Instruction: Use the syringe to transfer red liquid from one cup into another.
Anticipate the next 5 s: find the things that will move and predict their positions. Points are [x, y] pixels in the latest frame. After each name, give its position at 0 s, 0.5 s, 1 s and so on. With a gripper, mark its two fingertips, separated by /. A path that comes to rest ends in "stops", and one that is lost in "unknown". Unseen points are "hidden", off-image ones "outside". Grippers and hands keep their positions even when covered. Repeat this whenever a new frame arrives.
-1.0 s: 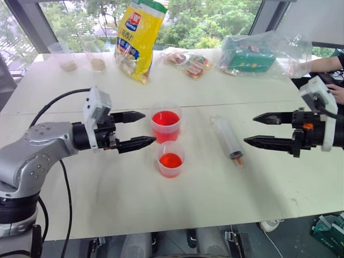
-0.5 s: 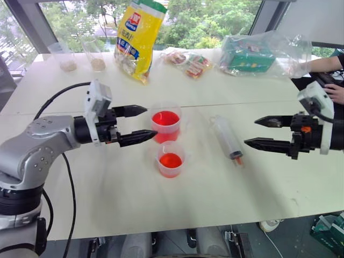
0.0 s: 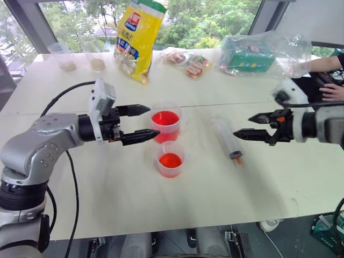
clear plastic syringe: [228, 140] [226, 137] [223, 133] [206, 96] [174, 65] [171, 96] [167, 103] [165, 104] [165, 103] [165, 101] [165, 99]
left gripper: [150, 109]/[160, 132] [146, 102]/[157, 125] [141, 95]/[153, 117] [132, 79]/[145, 100] [128, 66]/[141, 87] [141, 69]/[154, 89] [157, 74]/[170, 95] [164, 78]/[174, 92] [168, 76]/[172, 82] [167, 71]/[171, 75] [166, 68]/[170, 71]
right gripper: [248, 119]/[233, 133] [235, 121]/[221, 133] [223, 121]/[212, 131] [205, 84]/[192, 91] [179, 49]/[160, 57] [175, 83]/[159, 90] [171, 90]/[157, 99] [170, 91]/[155, 101] stops

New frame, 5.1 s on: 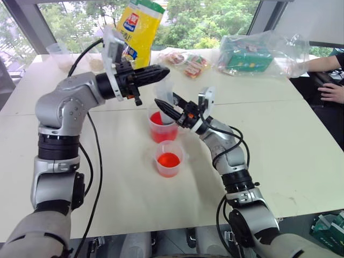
clear plastic syringe: [165, 99] [166, 95] [171, 82] [173, 109] [170, 117] [170, 117] [169, 116] [169, 115] [168, 114] [168, 112] [184, 116]
left gripper: [166, 68]/[170, 71] [159, 61]/[169, 74] [140, 71]/[154, 88] [136, 62]/[151, 79] [152, 62]/[164, 82] [159, 68]/[167, 80] [167, 74]/[171, 79] [161, 74]/[166, 81] [149, 74]/[156, 85] [137, 73]/[147, 90] [133, 83]/[145, 100]
right gripper: [170, 90]/[154, 99] [170, 87]/[155, 95] [177, 74]/[160, 81] [179, 102]/[162, 110] [176, 110]/[160, 120] [175, 109]/[159, 119] [174, 108]/[158, 118] [173, 105]/[156, 116] [173, 103]/[156, 113] [173, 100]/[155, 111] [187, 104]/[172, 113]

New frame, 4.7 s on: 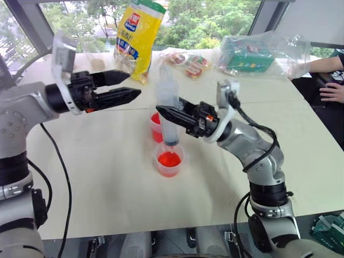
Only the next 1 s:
clear plastic syringe: [168, 109] [195, 122] [222, 134]
left gripper: [130, 75]/[141, 91] [135, 88]/[147, 106] [141, 101]/[152, 120]
right gripper: [174, 96]/[156, 107] [196, 109]/[182, 117] [219, 122]/[209, 127]

